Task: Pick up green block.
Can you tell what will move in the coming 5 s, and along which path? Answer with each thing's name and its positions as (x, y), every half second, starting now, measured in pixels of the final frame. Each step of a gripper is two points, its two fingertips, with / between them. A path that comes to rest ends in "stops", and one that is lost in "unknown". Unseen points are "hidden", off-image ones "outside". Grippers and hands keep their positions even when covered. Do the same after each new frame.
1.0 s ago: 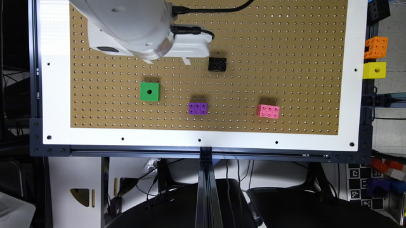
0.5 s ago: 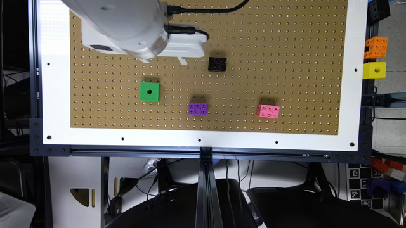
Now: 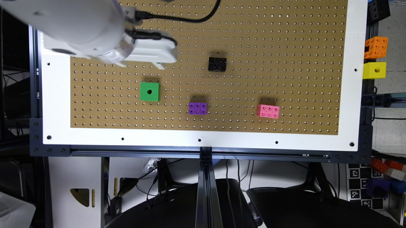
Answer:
robot gripper: (124, 67)/(162, 69) (110, 79)/(149, 81) (106, 85)/(144, 87) (113, 87)/(150, 89) (124, 89)/(159, 91) (130, 89)/(163, 90) (136, 89)/(166, 90) (138, 89)/(167, 90) (140, 91)/(169, 91) (144, 92)/(166, 92) (142, 92)/(162, 92)

